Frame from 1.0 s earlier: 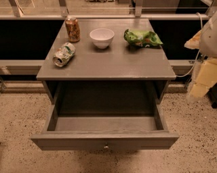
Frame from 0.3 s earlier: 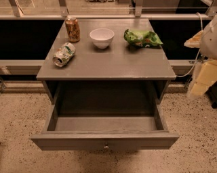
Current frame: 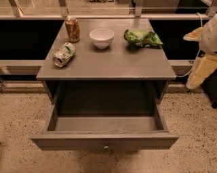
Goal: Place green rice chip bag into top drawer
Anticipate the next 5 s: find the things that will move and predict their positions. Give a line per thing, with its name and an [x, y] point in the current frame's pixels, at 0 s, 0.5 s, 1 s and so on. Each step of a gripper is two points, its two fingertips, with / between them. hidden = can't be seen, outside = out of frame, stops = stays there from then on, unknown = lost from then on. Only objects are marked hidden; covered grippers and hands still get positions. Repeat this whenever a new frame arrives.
green rice chip bag: [142, 38] [142, 38] [142, 38] [142, 38] [142, 38] [142, 38] [142, 38] [143, 38] [143, 38] [144, 38] [150, 40]
robot gripper with yellow fingers: [184, 38]/[189, 88] [180, 35]/[189, 83] [174, 29]/[184, 75] [163, 20]/[172, 64] [151, 18]/[156, 58] [141, 25]/[143, 57] [136, 28]/[136, 55] [136, 28]/[137, 51] [136, 29]/[136, 45] [138, 29]/[137, 43] [144, 28]/[142, 40]

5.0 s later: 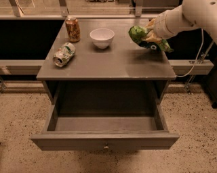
green rice chip bag: [150, 40] [153, 51] [153, 67] [153, 67] [149, 71] [138, 90] [132, 102] [131, 107] [133, 110] [130, 109] [126, 110]
robot gripper with yellow fingers: [144, 28]/[142, 40] [147, 37]/[145, 50] [145, 55]/[145, 68] [146, 56]/[146, 69] [141, 59]/[142, 73] [132, 72]/[130, 87] [124, 84]/[123, 100] [124, 91]/[124, 106] [126, 97]/[127, 110] [122, 97]/[123, 109] [118, 98]/[119, 109]

